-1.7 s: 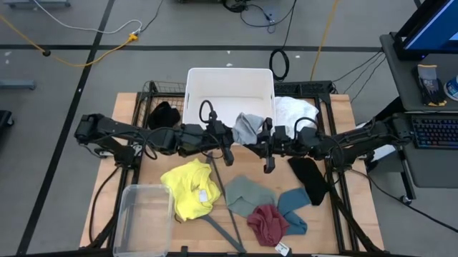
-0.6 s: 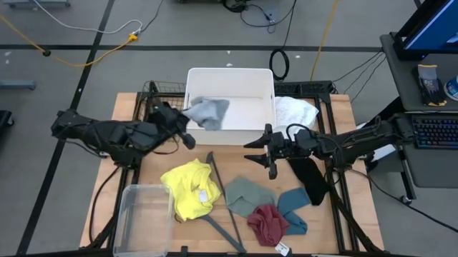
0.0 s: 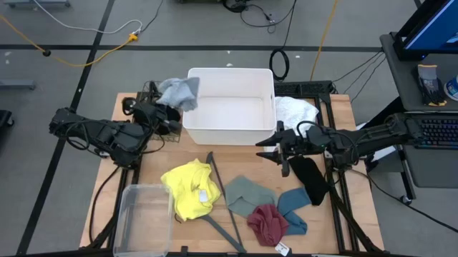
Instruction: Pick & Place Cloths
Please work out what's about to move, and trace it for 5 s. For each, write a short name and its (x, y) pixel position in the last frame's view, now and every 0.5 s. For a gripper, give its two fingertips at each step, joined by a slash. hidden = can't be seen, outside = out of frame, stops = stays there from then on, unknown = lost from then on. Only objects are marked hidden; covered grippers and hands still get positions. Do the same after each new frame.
light gray cloth: (179, 94) (160, 78) (150, 74) (144, 88) (149, 99) (151, 105) (153, 109) (154, 115) (156, 119) stops
robot's left gripper: (167, 93)/(167, 93) (149, 79)/(149, 79) (137, 74)/(137, 74) (132, 92)/(132, 92) (135, 105)/(135, 105) (144, 103)/(144, 103) (149, 105)/(149, 105) (151, 115)/(151, 115) (154, 125)/(154, 125) (152, 125)/(158, 126) (151, 129)/(162, 128)
robot's right gripper: (256, 153)/(256, 145) (267, 153)/(267, 153) stops

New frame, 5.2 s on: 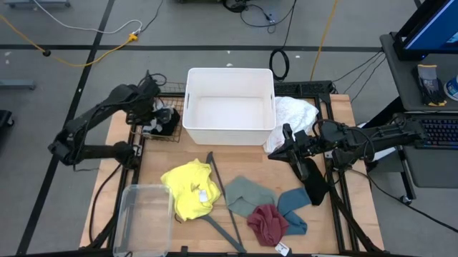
robot's left gripper: (150, 126)/(161, 125) (157, 115)/(165, 114) (169, 93)/(172, 98) (176, 103)/(176, 111) (178, 110)/(177, 119) (178, 111)/(178, 120) (178, 112)/(179, 120) (178, 113)/(179, 121) stops
robot's right gripper: (269, 156)/(269, 156) (269, 157)/(269, 156) (269, 156)/(269, 156) (269, 156)/(269, 155) (275, 174)/(273, 170) (294, 185)/(293, 180) (300, 185)/(299, 180) (290, 204)/(287, 199) (284, 224)/(280, 220) (281, 236)/(272, 227) (275, 230)/(266, 221)

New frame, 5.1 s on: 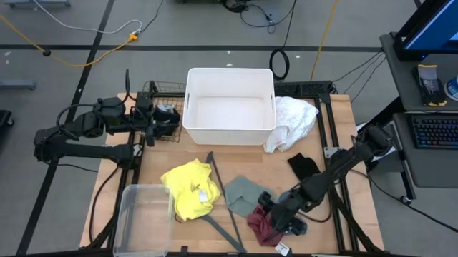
maroon cloth with tag: (268, 225) (268, 226) (269, 226) (262, 213) (258, 201) (270, 193) (267, 186) (260, 184) (246, 179) (230, 171) (227, 168)
robot's left gripper: (178, 116)/(179, 125) (178, 116)/(179, 125) (178, 116)/(179, 125) (178, 117)/(179, 124) (182, 121)/(182, 127) (190, 123)/(191, 129) (199, 125)/(196, 134) (197, 130)/(192, 142) (207, 138)/(200, 153) (214, 157)/(206, 172) (221, 156)/(214, 171)
robot's right gripper: (273, 228)/(264, 219) (271, 227)/(263, 219) (269, 223)/(269, 222) (266, 210)/(266, 210) (264, 192)/(264, 192) (272, 180)/(272, 180) (270, 175)/(270, 175) (271, 168)/(271, 168) (254, 168)/(254, 168) (231, 158)/(231, 158) (224, 153)/(224, 153)

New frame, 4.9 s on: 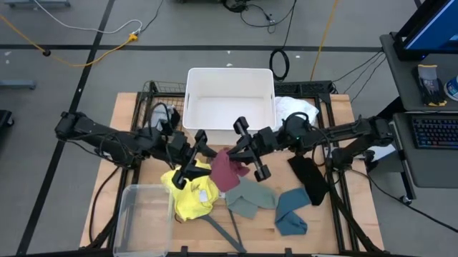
maroon cloth with tag: (228, 170) (225, 161) (221, 156) (217, 150) (219, 148) (212, 138) (187, 116) (162, 99) (151, 87) (147, 83) (155, 89)
robot's left gripper: (221, 157)/(214, 172) (220, 155)/(213, 170) (220, 147)/(216, 163) (222, 141)/(220, 153) (221, 143)/(221, 144) (211, 131)/(211, 131) (186, 109)/(186, 109) (157, 92)/(157, 92) (147, 81)/(147, 81) (144, 78)/(144, 78) (153, 83)/(153, 83)
robot's right gripper: (225, 156)/(225, 155) (221, 143)/(221, 143) (221, 144)/(221, 144) (219, 146)/(219, 146) (219, 147)/(218, 145) (222, 164)/(218, 156) (234, 170)/(229, 161) (250, 159)/(250, 158) (264, 152)/(264, 152) stops

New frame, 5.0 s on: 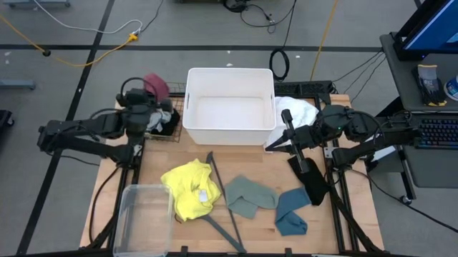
maroon cloth with tag: (155, 89) (157, 93) (157, 102) (160, 111) (160, 113) (160, 113) (160, 111) stops
robot's left gripper: (153, 83)/(153, 83) (155, 84)/(155, 84) (155, 91)/(155, 91) (161, 99)/(161, 99) (158, 104)/(159, 104) (154, 106)/(162, 104) (147, 99)/(157, 96) (158, 94)/(162, 94) (165, 96)/(165, 96) (167, 101)/(167, 101) (167, 101)/(167, 102)
robot's right gripper: (266, 149)/(266, 149) (266, 147)/(266, 147) (266, 148)/(266, 148) (267, 148)/(267, 148) (267, 149)/(267, 149) (267, 149)/(267, 149) (267, 149)/(267, 149) (271, 147)/(271, 147) (290, 149)/(290, 149) (304, 158)/(304, 157) (308, 165)/(312, 158)

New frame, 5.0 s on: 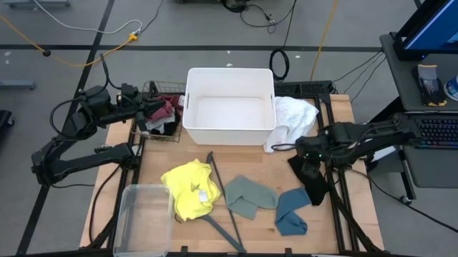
long black sock: (310, 179) (310, 179) (310, 179) (309, 179) (308, 180) (289, 179) (273, 170) (272, 158) (258, 152) (238, 149) (222, 146)
robot's left gripper: (167, 101)/(167, 102) (167, 101)/(167, 102) (166, 100)/(167, 100) (167, 100)/(167, 100) (167, 100)/(167, 100) (168, 102)/(168, 103) (180, 107)/(180, 108) (196, 104)/(193, 111) (213, 126)/(205, 142) (222, 144)/(213, 160) (224, 143)/(217, 159)
robot's right gripper: (308, 165)/(312, 158) (305, 170)/(310, 162) (301, 171)/(308, 164) (305, 171)/(312, 167) (303, 169)/(304, 169) (281, 176)/(281, 176) (276, 161)/(276, 161) (282, 148)/(282, 148) (270, 142)/(270, 142) (243, 140)/(243, 140) (224, 139)/(224, 139)

